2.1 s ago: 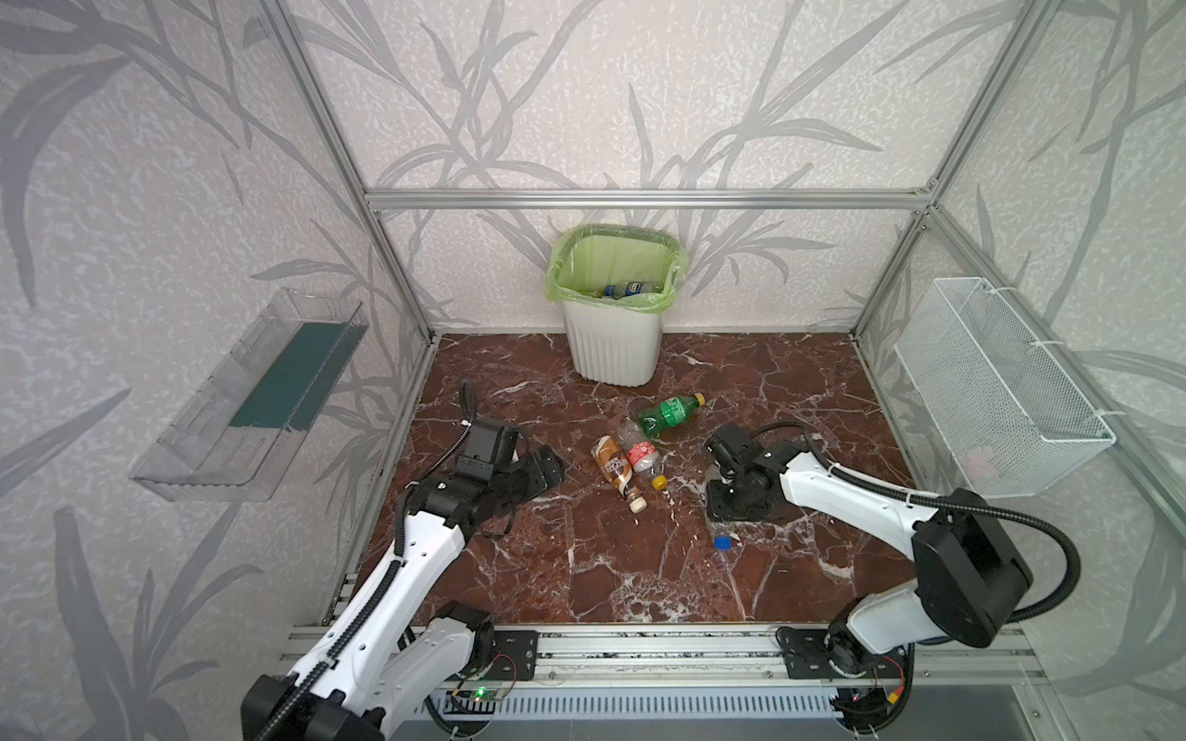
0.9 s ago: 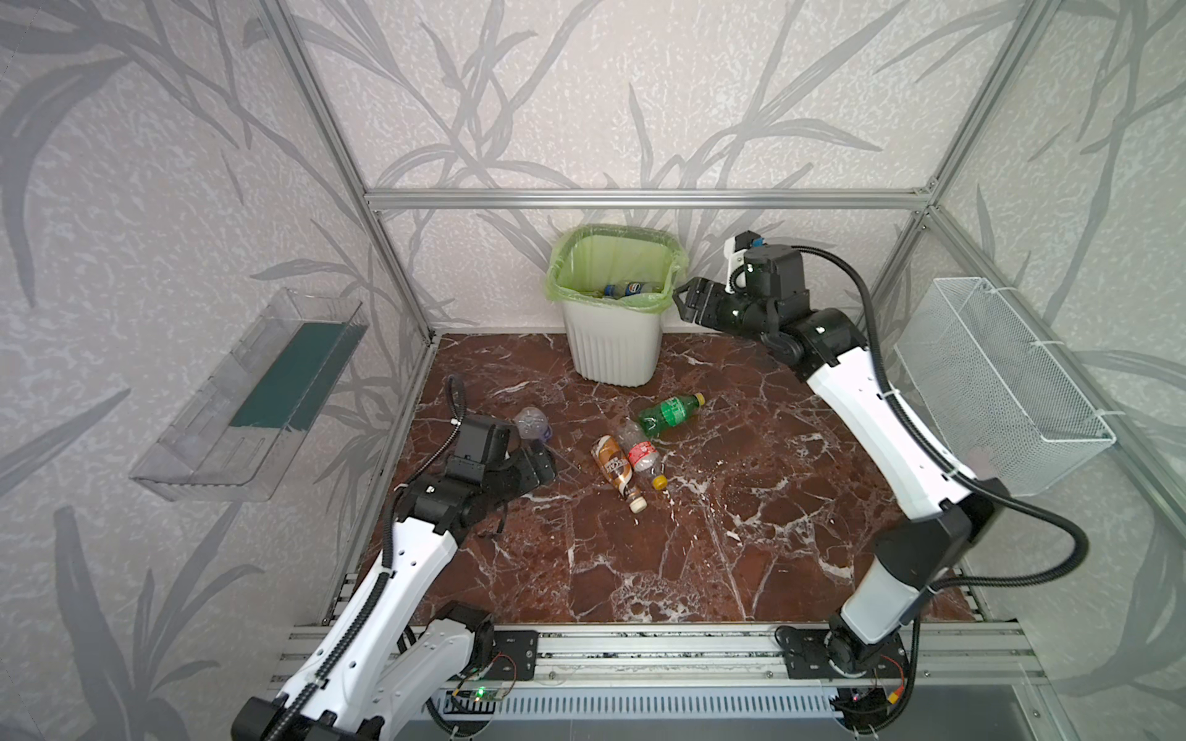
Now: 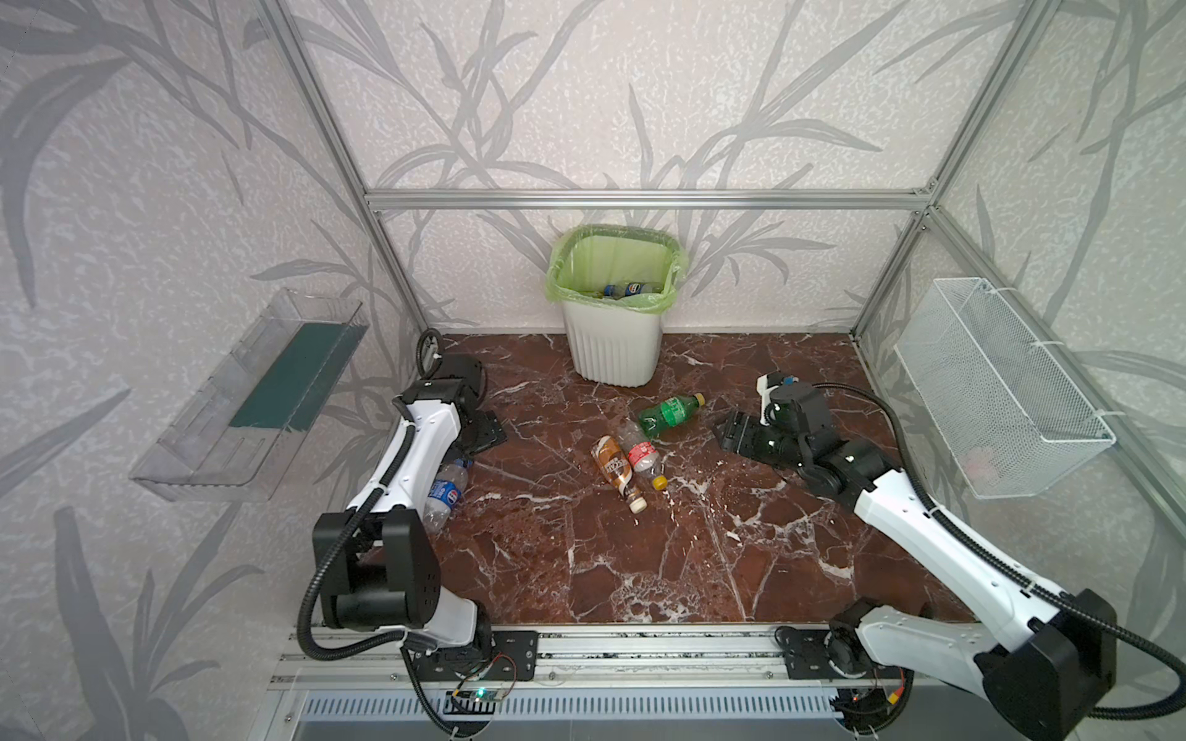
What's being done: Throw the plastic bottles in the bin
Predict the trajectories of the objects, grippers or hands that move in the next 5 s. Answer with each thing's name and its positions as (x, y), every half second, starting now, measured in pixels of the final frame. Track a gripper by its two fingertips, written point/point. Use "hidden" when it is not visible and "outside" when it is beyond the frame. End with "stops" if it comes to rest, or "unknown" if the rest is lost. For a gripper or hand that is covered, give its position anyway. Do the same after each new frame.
clear bottle with blue label: (445, 493) (443, 499) (440, 500) (434, 500) (429, 500) (432, 499) (457, 484) (514, 481) (558, 519) stops
robot's left gripper: (441, 464)/(489, 442) (430, 498)/(476, 476) (448, 511)/(491, 487) (434, 501)/(478, 471) (406, 518)/(450, 487) (406, 514)/(449, 488) (450, 500)/(480, 487) (511, 500)/(538, 495) (546, 541)/(577, 541) (541, 535)/(582, 535) (550, 524)/(579, 523)
robot's right gripper: (712, 425)/(743, 435) (713, 438)/(744, 448) (718, 441)/(748, 452) (717, 441)/(747, 451) (715, 447)/(745, 457) (716, 451)/(746, 461) (717, 451)/(746, 461) (719, 449)/(747, 460) (722, 452)/(750, 463) (730, 456)/(759, 467) (730, 460)/(756, 470)

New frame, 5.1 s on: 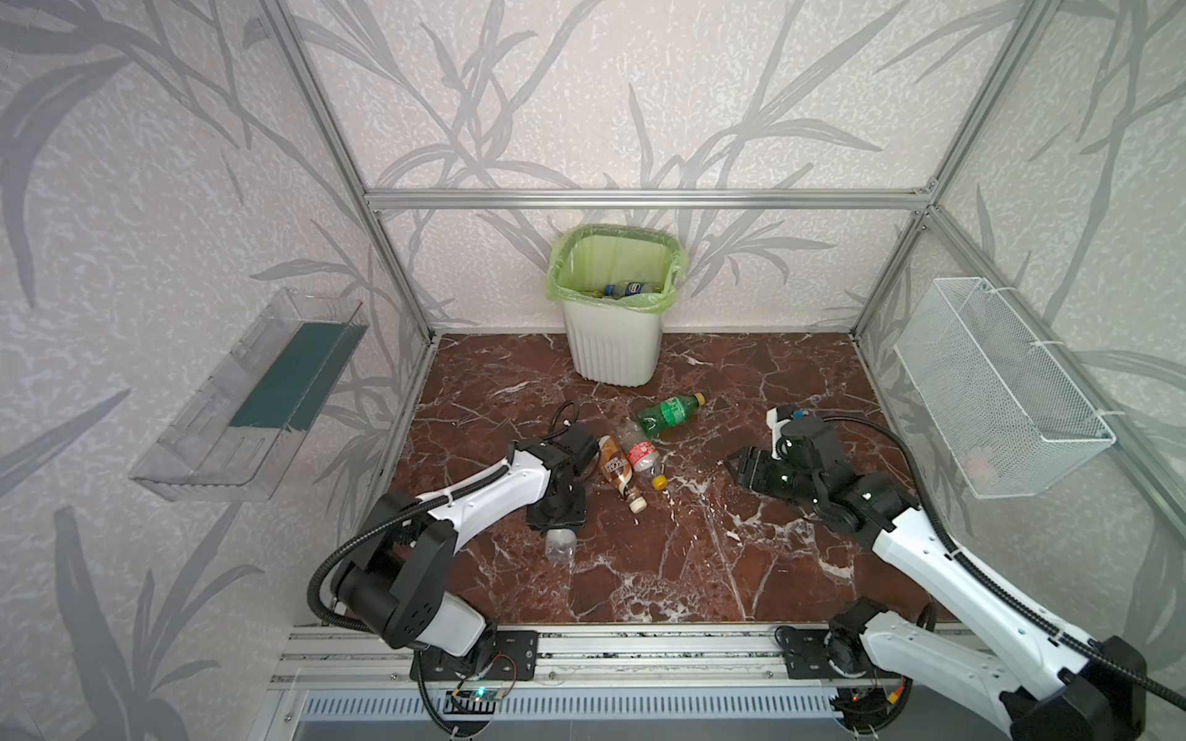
clear bottle with blue label: (560, 522) (563, 493) (602, 228) (609, 265) (612, 278) stops
clear bottle with red label and yellow cap: (641, 454) (641, 454) (641, 454) (641, 454) (641, 454) (641, 454) (641, 454) (641, 453) (655, 463) (682, 497) (708, 513)
robot's left gripper: (550, 525)/(576, 524) (555, 490)/(579, 487) (558, 206)/(598, 183) (537, 328)/(586, 318) (508, 455)/(552, 438) (512, 489)/(551, 466) stops
robot's right gripper: (723, 461)/(750, 470) (695, 475)/(722, 479) (710, 477)/(737, 481) (710, 485)/(738, 491) (677, 475)/(706, 478) (646, 452)/(677, 450) (628, 448)/(659, 442) (628, 453)/(658, 448) (631, 458)/(656, 454) (663, 504)/(688, 499) (696, 525)/(721, 524)

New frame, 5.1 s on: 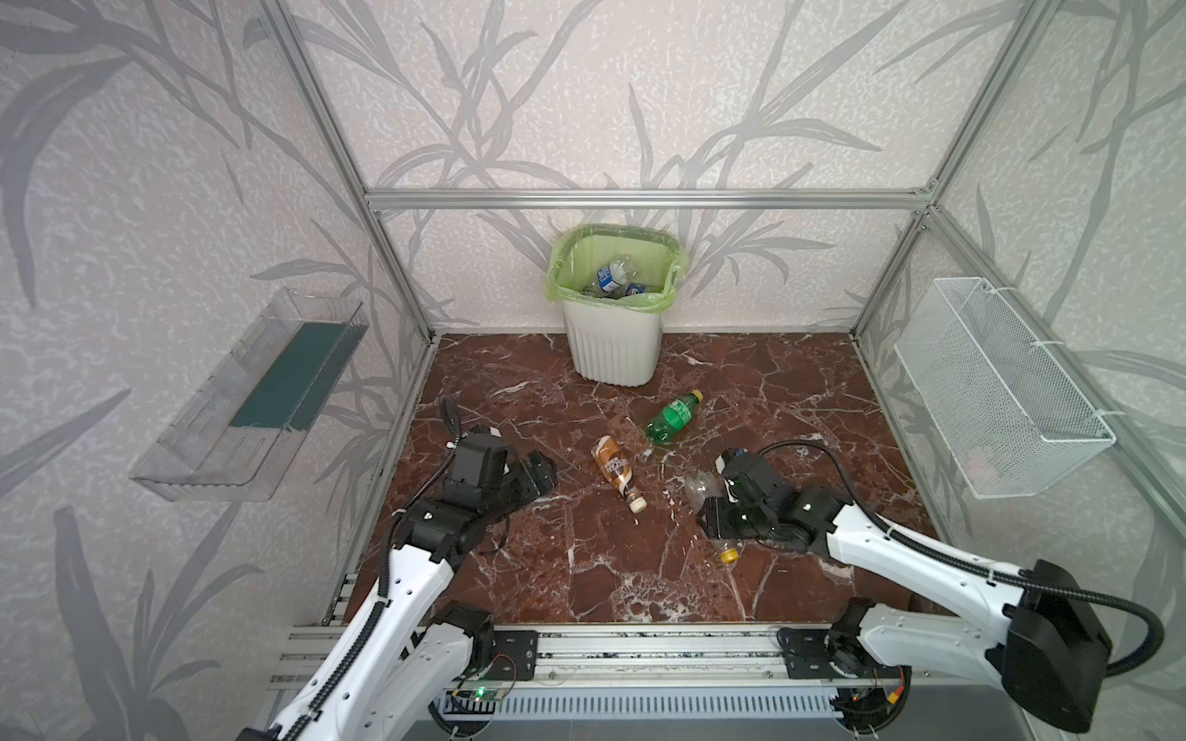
clear bottle with red label and yellow cap: (713, 517) (659, 343) (613, 291) stops
brown bottle with cream cap: (617, 471) (617, 471) (617, 471) (617, 471) (617, 471) (617, 471) (617, 471) (604, 486) (584, 514) (568, 534) (565, 532)
robot's left gripper: (515, 489)/(553, 464) (515, 478)/(550, 452) (508, 482)/(543, 455) (519, 488)/(552, 460) (557, 499)/(593, 476) (587, 481)/(624, 461) (597, 478)/(631, 463) (591, 487)/(615, 480) (567, 521)/(596, 516) (544, 541)/(584, 536) (543, 534)/(572, 529)
robot's right gripper: (697, 520)/(723, 519) (639, 233)/(676, 241) (685, 308)/(725, 313) (695, 452)/(730, 461) (695, 461)/(728, 472) (706, 460)/(739, 471) stops

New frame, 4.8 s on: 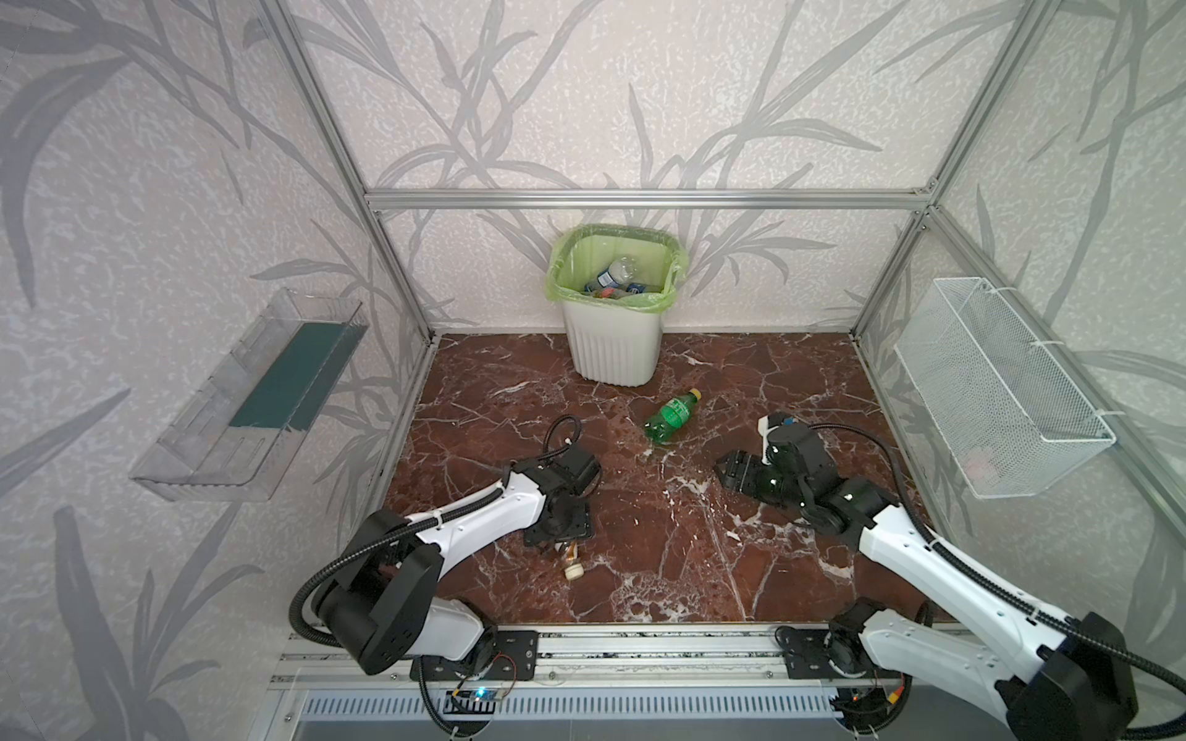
brown bottle with cream cap: (567, 534) (563, 531) (558, 529) (554, 528) (555, 528) (556, 527) (568, 472) (605, 321) (623, 280) stops
robot's left gripper: (542, 537)/(580, 531) (541, 533)/(571, 528) (538, 533)/(574, 528) (538, 527)/(566, 521) (541, 527)/(565, 523) (542, 525)/(566, 520) (549, 495)/(572, 489) (567, 223)/(608, 200) (514, 329)/(562, 312) (503, 462)/(546, 440) (507, 475)/(549, 451)
robot's right gripper: (714, 465)/(745, 477) (714, 465)/(745, 477) (712, 467)/(744, 479) (712, 467)/(743, 479) (711, 465)/(742, 477) (711, 465)/(742, 477) (710, 465)/(742, 477) (724, 465)/(756, 477) (724, 469)/(757, 483) (684, 418)/(715, 436) (666, 401)/(699, 422)

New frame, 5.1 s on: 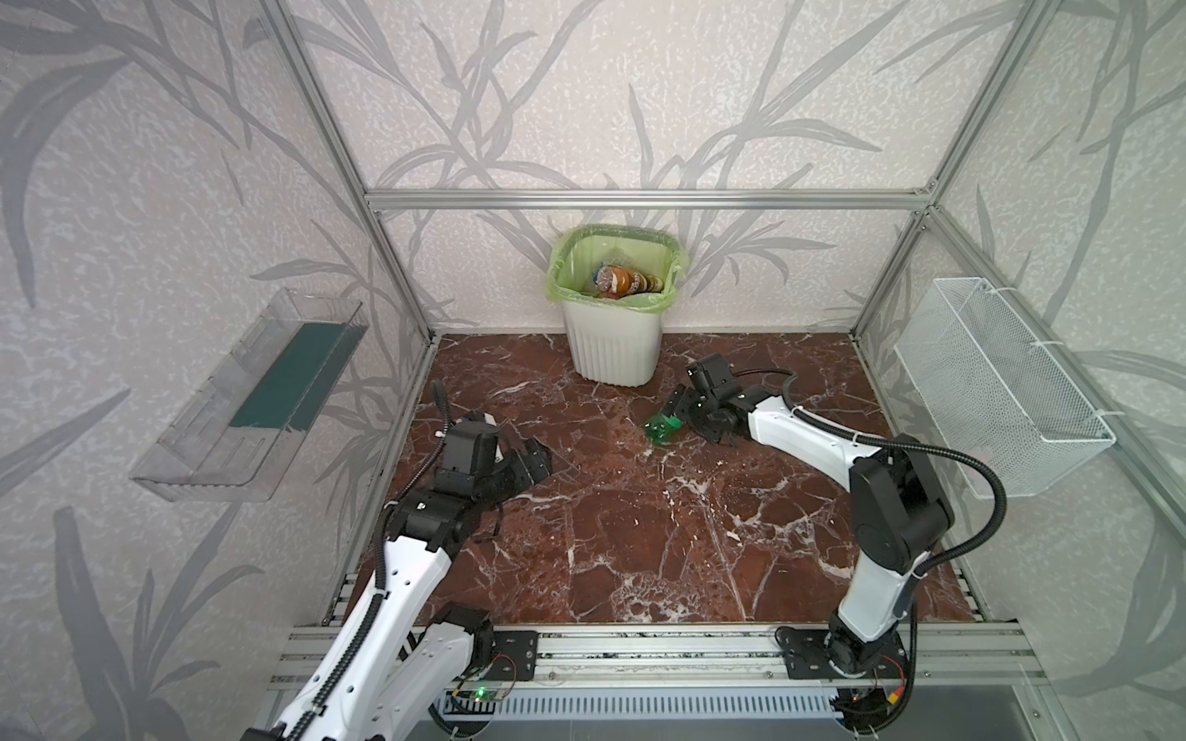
green bottle with yellow cap: (673, 417) (673, 417) (674, 417) (692, 434) (709, 497) (724, 537) (723, 528) (691, 415) (650, 270) stops
robot's left gripper: (507, 475)/(549, 451) (507, 475)/(548, 451) (507, 475)/(548, 451) (506, 475)/(547, 452) (505, 476)/(546, 451) (505, 483)/(546, 456) (505, 483)/(545, 456) (503, 477)/(544, 450) (498, 477)/(539, 450) (486, 466)/(527, 437) (419, 452)/(465, 421)
robot's right gripper: (665, 404)/(697, 425) (662, 400)/(690, 421) (663, 405)/(687, 424) (677, 428)/(697, 441) (695, 493)/(720, 501) (710, 538)/(737, 544) (710, 535)/(737, 542) (660, 223)/(697, 237) (656, 278)/(699, 285) (751, 412)/(790, 425) (797, 439)/(840, 449)

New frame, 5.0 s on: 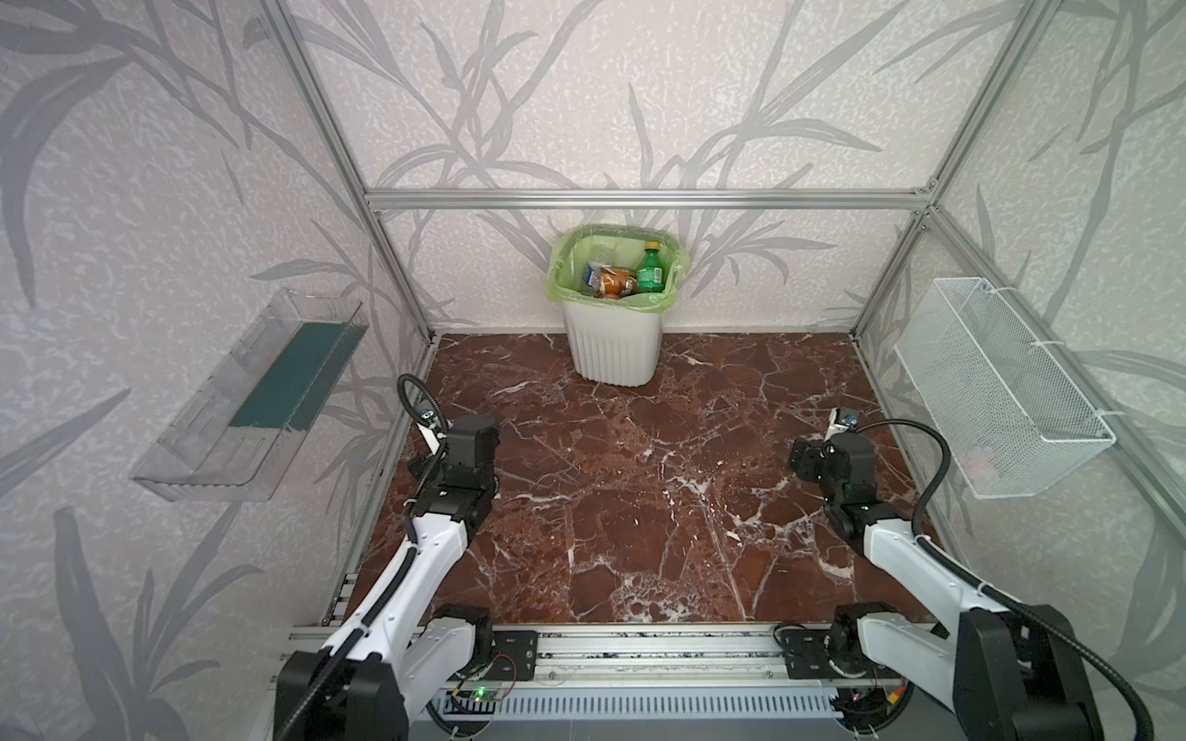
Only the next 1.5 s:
robot's left gripper: (419, 452)/(465, 421) (413, 471)/(457, 443) (453, 446)/(498, 433) (457, 441)/(502, 430)
robot's right gripper: (797, 439)/(840, 449) (784, 432)/(826, 437) (766, 434)/(809, 431) (755, 431)/(796, 424)

